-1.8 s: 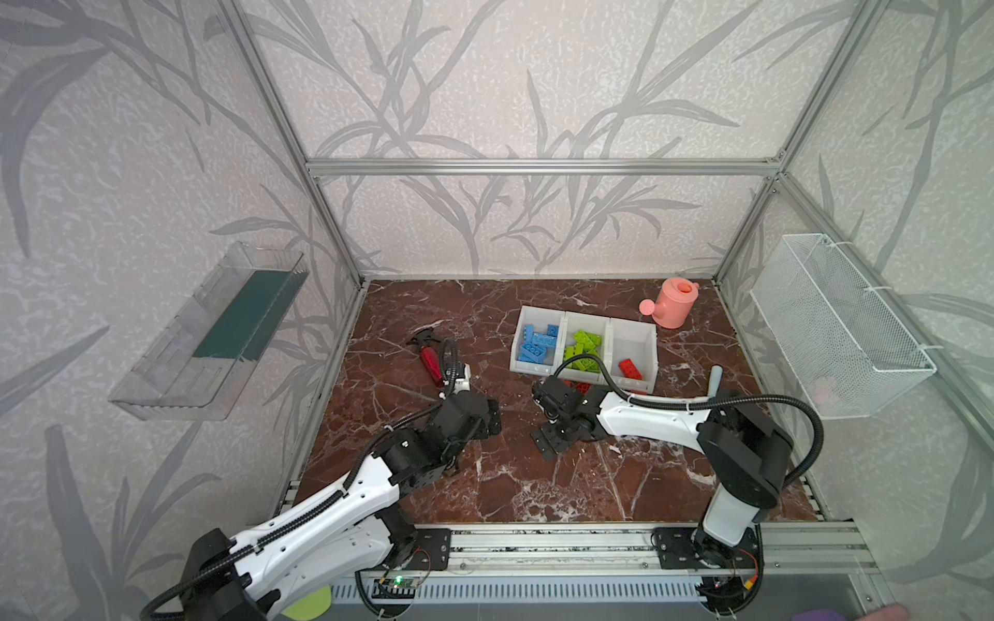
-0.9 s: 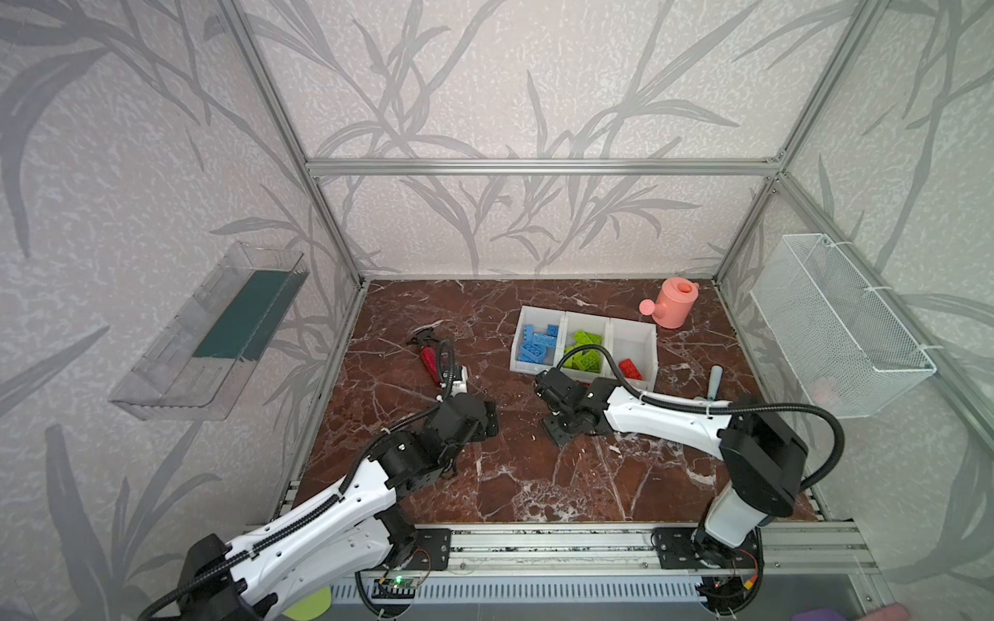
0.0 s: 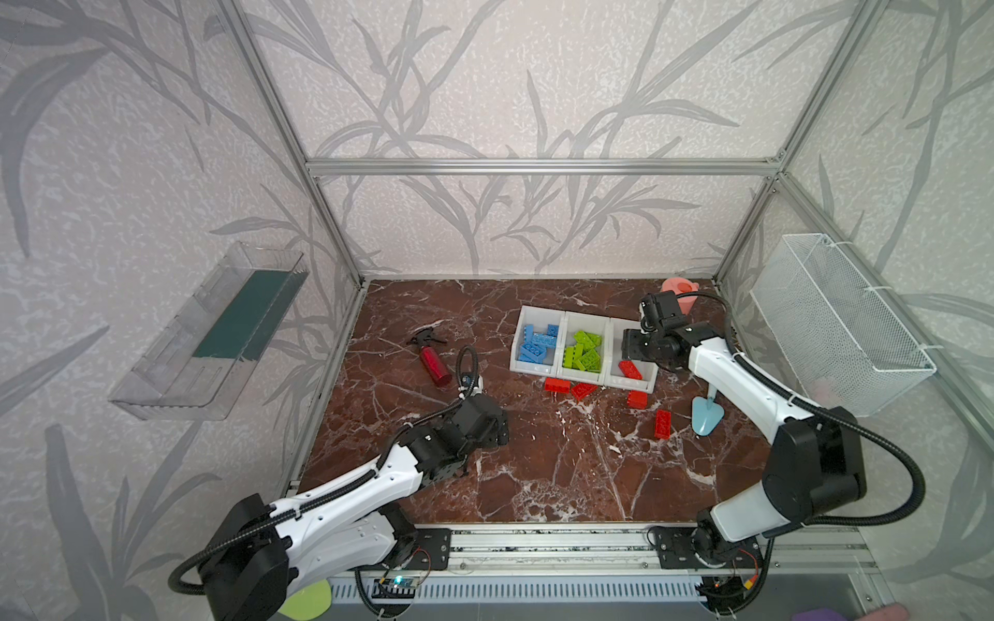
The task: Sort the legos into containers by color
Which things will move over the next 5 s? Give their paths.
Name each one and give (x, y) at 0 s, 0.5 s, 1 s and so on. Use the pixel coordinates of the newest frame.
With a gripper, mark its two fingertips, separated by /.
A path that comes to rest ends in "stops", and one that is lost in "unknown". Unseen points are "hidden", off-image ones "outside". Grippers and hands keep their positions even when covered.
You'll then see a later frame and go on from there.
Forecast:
robot's left gripper: (467, 417)/(505, 417) (470, 417)/(507, 417) (482, 406)/(521, 407) (510, 395)/(547, 398) (530, 386)/(566, 389) (538, 380)/(571, 384) (543, 381)/(565, 383) (546, 375)/(569, 377) (581, 347)/(605, 351) (615, 338)/(638, 342) (621, 341)/(646, 347)
robot's right gripper: (623, 346)/(648, 349) (619, 336)/(651, 341) (618, 345)/(651, 350) (608, 394)/(643, 393) (618, 401)/(653, 402) (616, 399)/(651, 401) (615, 399)/(649, 400) (617, 396)/(652, 398) (629, 404)/(664, 406) (629, 415)/(664, 416) (630, 419)/(665, 420)

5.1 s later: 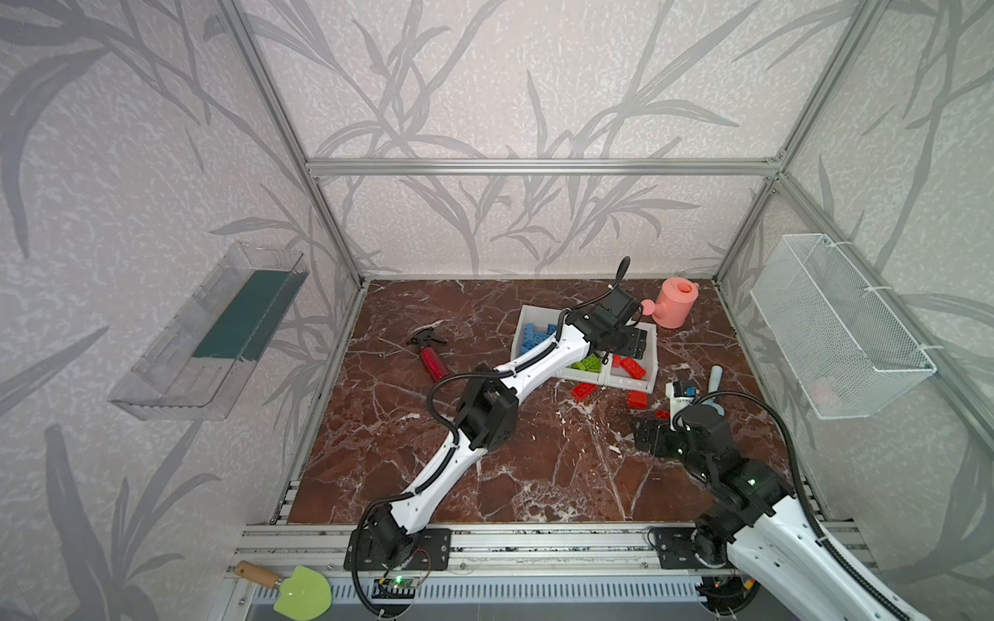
red lego brick: (637, 399) (637, 399) (637, 399) hidden hidden hidden hidden (627, 362) (620, 368) stops
robot's left gripper: (619, 341)/(647, 347) (595, 334)/(628, 341) (546, 367)/(579, 372) (516, 397)/(549, 400) (512, 400)/(545, 403) (512, 401)/(545, 403) (514, 406)/(546, 409) (518, 412)/(549, 417) (541, 404)/(569, 412) (561, 391)/(585, 401) (570, 389)/(590, 399)
robot's right gripper: (631, 420)/(666, 421) (634, 426)/(670, 428) (625, 413)/(662, 416) (617, 394)/(649, 400) (622, 395)/(640, 398) (624, 382)/(642, 385) (629, 344)/(645, 347) (623, 336)/(649, 343) (627, 343)/(655, 352) (634, 351)/(660, 358) (631, 358)/(657, 365)

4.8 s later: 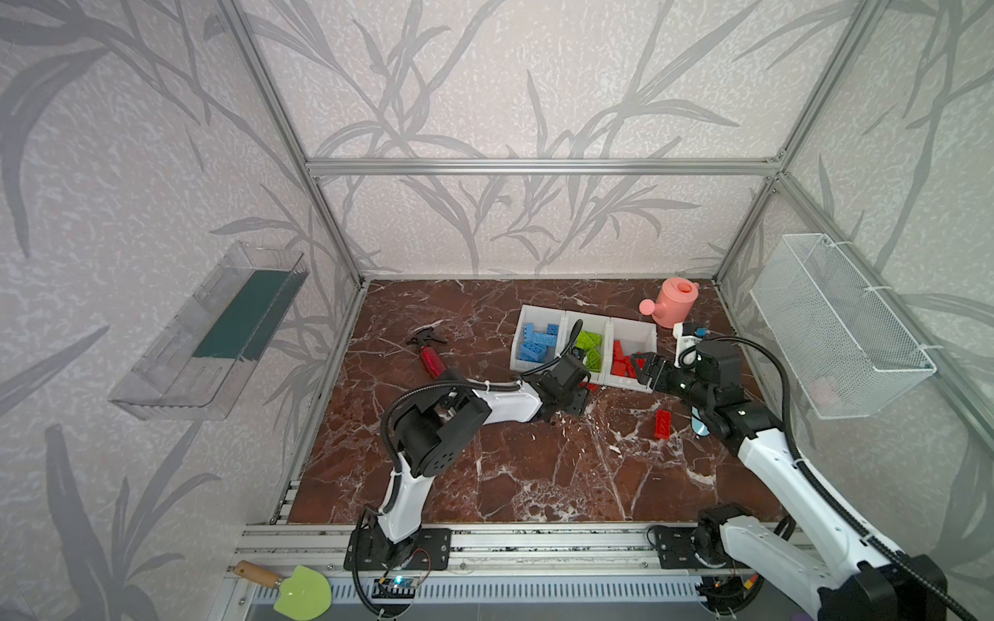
red lego brick: (587, 390) hidden hidden hidden hidden hidden hidden (627, 348) stops
robot's left gripper: (565, 388)/(586, 398) (578, 394)/(589, 401) (580, 402)/(589, 408) (575, 405)/(585, 412) (604, 367)/(615, 374) (616, 348)/(626, 353) (617, 343)/(635, 352) (598, 347)/(623, 358) (559, 360)/(587, 369) (530, 382)/(558, 389) (514, 389)/(542, 395)
robot's right gripper: (632, 357)/(657, 364) (632, 358)/(657, 364) (633, 360)/(659, 366) (639, 373)/(666, 379) (642, 398)/(669, 402) (639, 410)/(665, 415) (637, 409)/(663, 413) (643, 415)/(671, 423) (656, 417)/(689, 429) (650, 421)/(680, 433) (648, 421)/(663, 426)

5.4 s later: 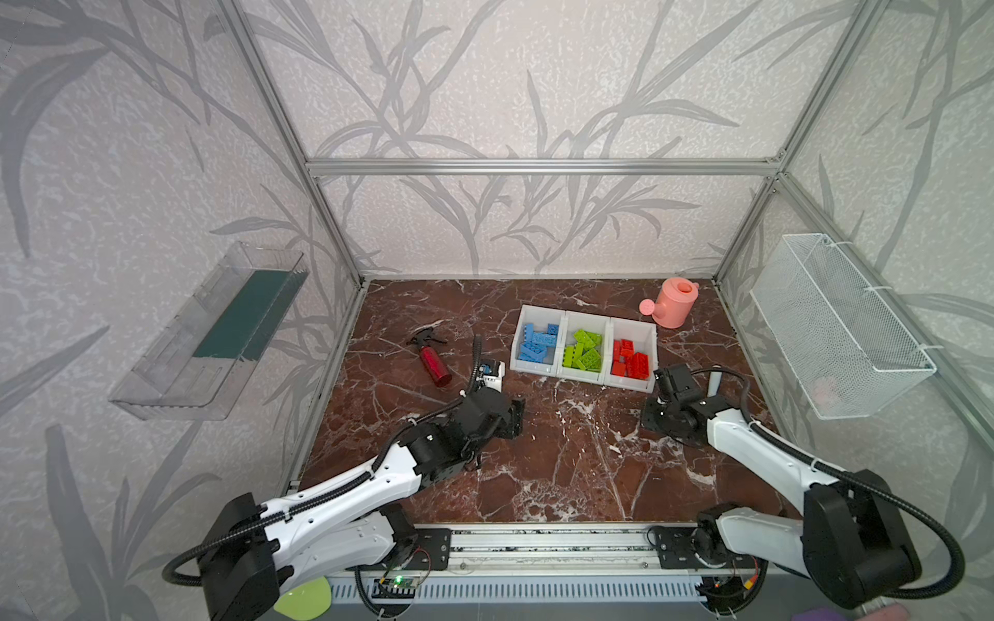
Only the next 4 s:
robot's left gripper: (496, 397)/(524, 402) (473, 397)/(511, 400) (464, 399)/(505, 400) (462, 400)/(503, 402) (438, 395)/(481, 387) (408, 377)/(451, 370) (383, 372)/(420, 364) (377, 379)/(415, 369) (384, 368)/(422, 360)
robot's right gripper: (643, 416)/(656, 420) (636, 372)/(649, 375) (616, 344)/(628, 347) (608, 336)/(630, 341) (617, 338)/(654, 343) (630, 378)/(668, 377) (635, 370)/(674, 365) (643, 372)/(682, 371) (637, 353)/(675, 349)

